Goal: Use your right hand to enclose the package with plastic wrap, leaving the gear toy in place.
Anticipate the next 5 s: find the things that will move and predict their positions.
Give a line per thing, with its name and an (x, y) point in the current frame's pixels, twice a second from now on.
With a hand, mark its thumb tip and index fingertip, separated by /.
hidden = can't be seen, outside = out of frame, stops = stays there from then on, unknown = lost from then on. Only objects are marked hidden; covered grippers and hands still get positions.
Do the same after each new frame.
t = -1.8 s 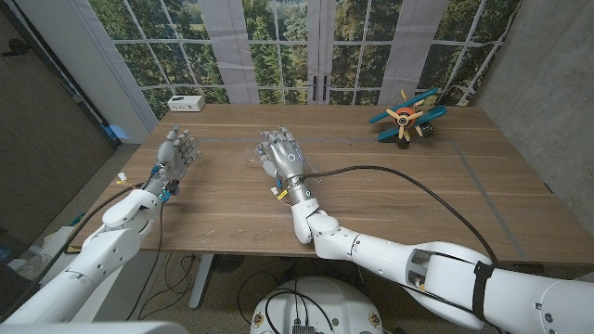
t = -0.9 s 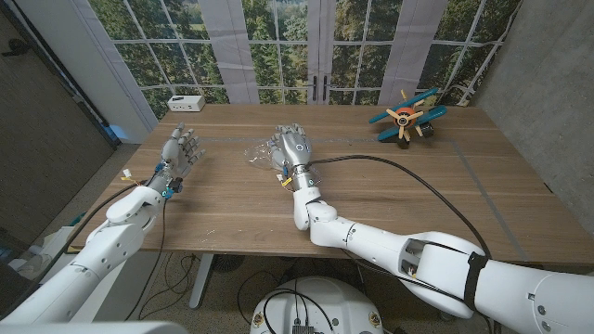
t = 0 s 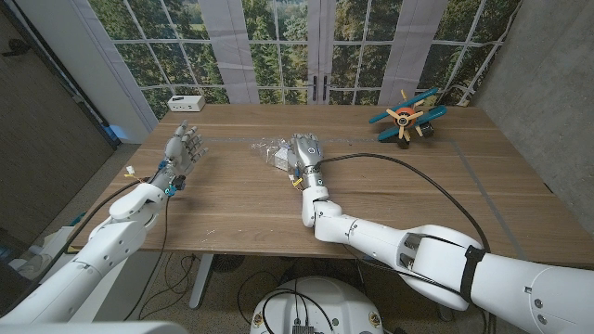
right robot hand: (288, 147)/(292, 136) (290, 147)/(290, 135) (289, 145)/(287, 133) (286, 139)/(283, 130) (281, 142)/(278, 134) (277, 148)/(273, 140) (274, 153)/(269, 145) (274, 154)/(269, 149) (274, 156)/(268, 150) (270, 156)/(264, 145) (262, 154)/(258, 145)

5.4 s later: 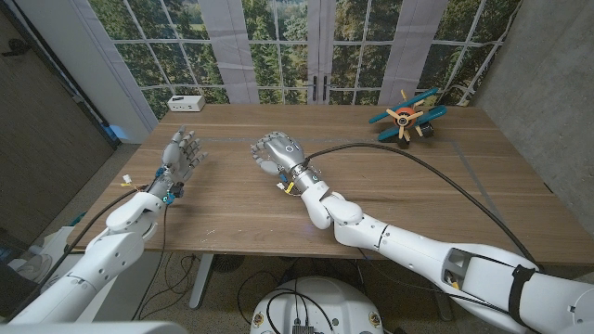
right robot hand: (254, 156)/(252, 148) (248, 161)/(245, 155) (246, 164)/(245, 160) (251, 162)/(256, 153) (261, 157)/(262, 142) (260, 156)/(260, 142) (259, 156)/(261, 140) (260, 154)/(262, 140) (258, 156)/(257, 146) (258, 153)/(257, 147) (261, 144)/(259, 137)

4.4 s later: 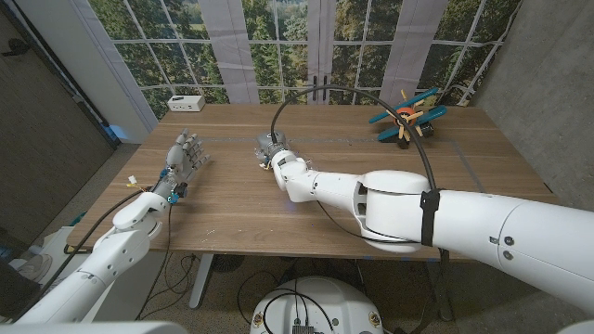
clear plastic wrap: (286, 159) (286, 157) (287, 156) (287, 156) (289, 158) (292, 159) (293, 159) (293, 160) (296, 161) stops
right robot hand: (257, 155)/(256, 148) (260, 146)/(259, 139) (263, 137)/(262, 130) (264, 138)/(261, 133) (267, 143)/(264, 137) (274, 144)/(275, 139) (279, 141)/(292, 134) (280, 144)/(298, 129) (272, 142)/(282, 127) (270, 142)/(277, 127) (275, 138)/(281, 124)

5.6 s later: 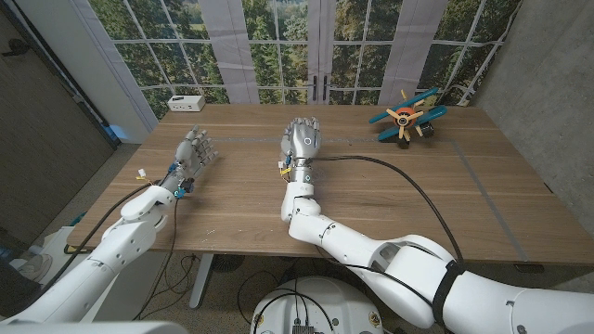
left robot hand: (196, 126)/(206, 130) (198, 126)/(207, 130) (199, 125)/(209, 130) (200, 125)/(210, 130) (200, 126)/(209, 130) (200, 126)/(210, 131) (203, 126)/(212, 131) (205, 125)/(213, 130) stops
right robot hand: (284, 136)/(291, 123) (283, 142)/(291, 127) (283, 149)/(292, 131) (282, 152)/(293, 132) (286, 146)/(298, 130) (288, 143)/(303, 127) (293, 150)/(311, 133) (302, 163)/(318, 147) (310, 178)/(323, 165) (317, 192)/(327, 182) (317, 185)/(328, 173)

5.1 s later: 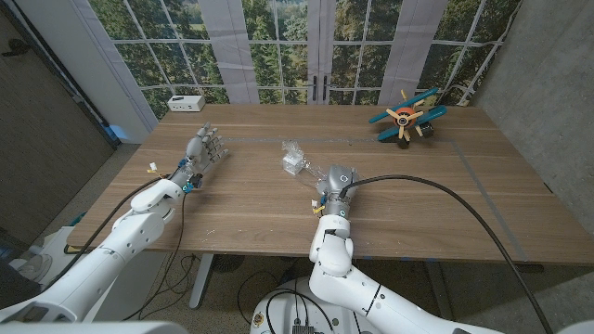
clear plastic wrap: (303, 163) (301, 160) (301, 159) (298, 158) (295, 158) (292, 159) (291, 161) stops
right robot hand: (317, 184)/(328, 171) (320, 165)/(329, 150) (316, 153)/(324, 143) (305, 151)/(313, 140) (294, 148)/(301, 137) (287, 148)/(292, 136) (281, 153)/(285, 144) (281, 157)/(285, 149) (279, 160)/(283, 147) (277, 163)/(282, 144) (271, 165)/(277, 146)

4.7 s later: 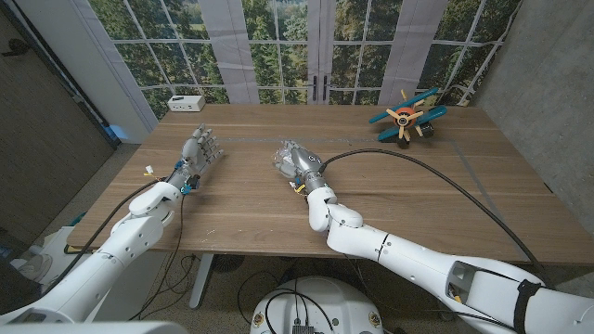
right robot hand: (276, 164)/(281, 143) (268, 164)/(275, 149) (265, 158)/(277, 148) (267, 161)/(275, 150) (270, 167)/(273, 153) (270, 161)/(275, 143) (273, 150)/(277, 136) (283, 139)/(284, 130) (294, 129)/(291, 125) (302, 122)/(298, 120) (314, 119)/(307, 116)

